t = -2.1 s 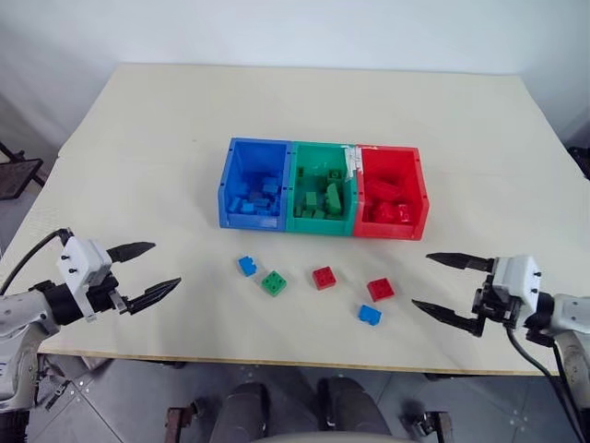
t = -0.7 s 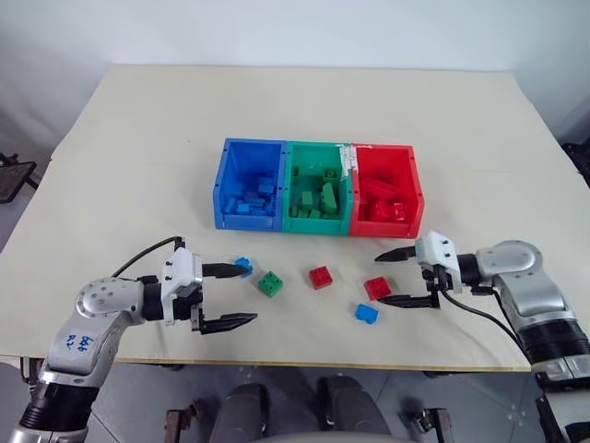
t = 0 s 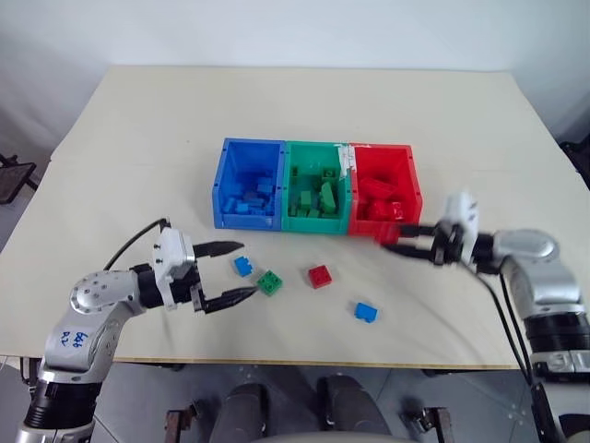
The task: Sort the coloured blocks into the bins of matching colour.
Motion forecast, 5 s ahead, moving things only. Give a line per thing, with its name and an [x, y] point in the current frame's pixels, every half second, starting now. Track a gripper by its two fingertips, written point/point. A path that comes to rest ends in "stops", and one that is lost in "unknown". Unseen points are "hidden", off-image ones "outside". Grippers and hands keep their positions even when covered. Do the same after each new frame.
red block: [387, 234] [400, 190] [398, 177] [386, 174] hidden hidden hidden hidden [399, 174] stops
blue block: [366, 312] [368, 315] [371, 317] [363, 310] [332, 266] [300, 222] [267, 187] [252, 193] [262, 201] stops
left gripper: [244, 245]/[258, 289] [246, 231]/[263, 272] [252, 236]/[267, 278] [266, 266]/[266, 313] [238, 260]/[248, 301] [210, 253]/[230, 289] [186, 247]/[215, 278] [197, 241]/[223, 275] [233, 240]/[249, 282] [250, 250]/[259, 294] [231, 259]/[245, 301]
right gripper: [387, 229]/[380, 245] [413, 182]/[394, 207] [439, 191]/[413, 225] [468, 274]/[448, 316] [401, 240]/[385, 274] [334, 206]/[322, 232] [275, 174]/[265, 195] [299, 176]/[284, 209] [394, 224]/[378, 266] [421, 258]/[410, 295] [350, 264]/[348, 289]

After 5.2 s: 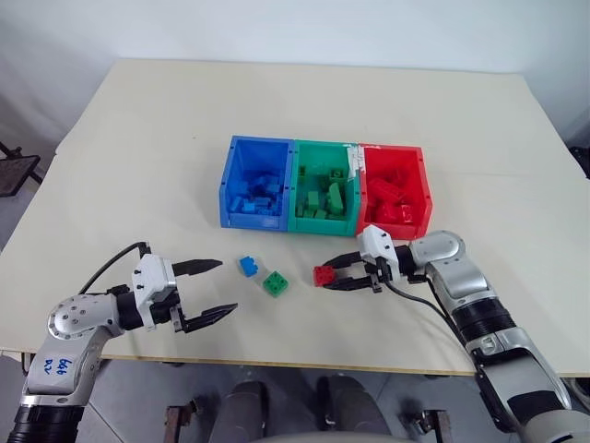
red block: [324, 276] [351, 225] [383, 176] [384, 175] [387, 175] [388, 175] [390, 175] [395, 176] stops
green block: [275, 284] [274, 284] [274, 284] [275, 284] [276, 283] [277, 282] [276, 275] [328, 177] [328, 175] [314, 198] [312, 208]
left gripper: [223, 263]/[239, 305] [233, 243]/[251, 284] [243, 228]/[264, 269] [190, 252]/[206, 291] [235, 254]/[238, 300] [269, 265]/[266, 299] [289, 270]/[284, 290] [333, 165]/[344, 186] [282, 178]/[296, 205] [206, 220]/[222, 256] [203, 242]/[216, 280]
right gripper: [322, 266]/[323, 286] [358, 211]/[349, 239] [400, 158]/[379, 193] [398, 244]/[393, 289] [412, 263]/[404, 310] [413, 268]/[403, 316] [410, 272]/[400, 320] [446, 227]/[418, 263] [431, 226]/[407, 265] [404, 237]/[389, 282] [398, 250]/[388, 297]

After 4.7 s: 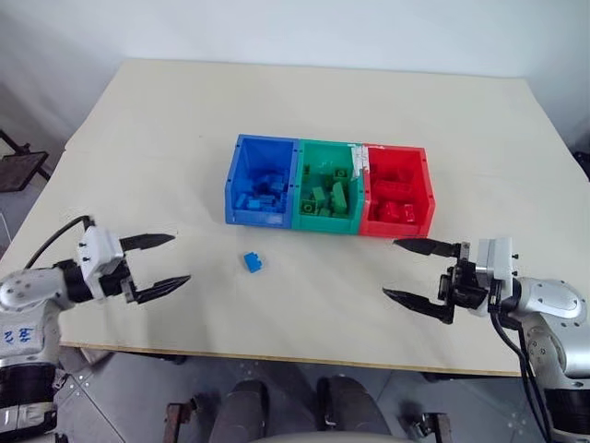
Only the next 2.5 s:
blue block: [253, 262] [257, 262] [248, 263] [258, 217] [265, 186] [270, 188]
left gripper: [176, 237]/[192, 276] [221, 245]/[232, 283] [252, 250]/[261, 280] [254, 210]/[270, 227] [232, 183]/[251, 205] [204, 189]/[222, 221]
right gripper: [393, 241]/[382, 289] [402, 256]/[393, 303] [407, 257]/[394, 303] [410, 248]/[393, 293] [415, 231]/[392, 272] [419, 223]/[394, 264]

